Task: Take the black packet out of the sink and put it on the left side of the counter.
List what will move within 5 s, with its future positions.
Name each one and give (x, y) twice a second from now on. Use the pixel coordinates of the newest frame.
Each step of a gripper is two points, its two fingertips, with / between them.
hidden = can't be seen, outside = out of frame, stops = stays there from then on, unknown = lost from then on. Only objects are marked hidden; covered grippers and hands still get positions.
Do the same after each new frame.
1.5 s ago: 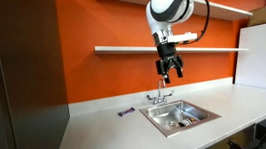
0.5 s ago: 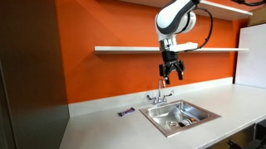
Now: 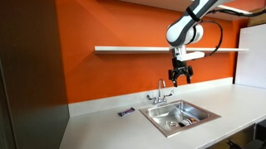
gripper: (188, 83)/(176, 87) (194, 90)/(182, 93) (196, 101)/(184, 103) (198, 109)/(186, 111) (197, 112)/(186, 114) (197, 115)/(185, 118) (197, 115)/(185, 118) (197, 116)/(185, 118) (196, 117)/(185, 120) (196, 120)/(185, 122) (197, 122)/(186, 124)

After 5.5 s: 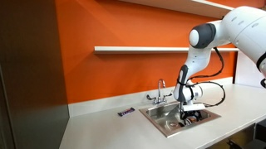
black snack packet: (188, 123) (189, 123) (190, 123) (189, 122) (188, 120) (186, 116) (186, 113) (184, 110) (177, 110) (169, 111) (160, 113)
gripper: (197, 123)/(186, 125) (195, 124)/(188, 125) (191, 124)/(190, 124) (191, 124)/(191, 124) (189, 121)/(188, 121) (186, 116)/(186, 116) (186, 114)/(186, 114) (184, 111)/(184, 111) (180, 108)/(180, 108) (171, 109)/(171, 109) (161, 113)/(160, 113)

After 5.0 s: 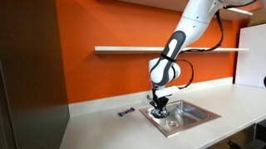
black snack packet: (160, 113) (151, 122) (148, 129) stops
gripper: (161, 113)/(160, 113) (152, 121)/(151, 121) (148, 129)/(147, 129) (148, 129)/(146, 131) (150, 125)/(143, 131) (150, 121)/(141, 128) (150, 117)/(140, 123) (154, 111)/(144, 117) (168, 108)/(157, 112) (183, 106)/(171, 109) (187, 106)/(175, 109)

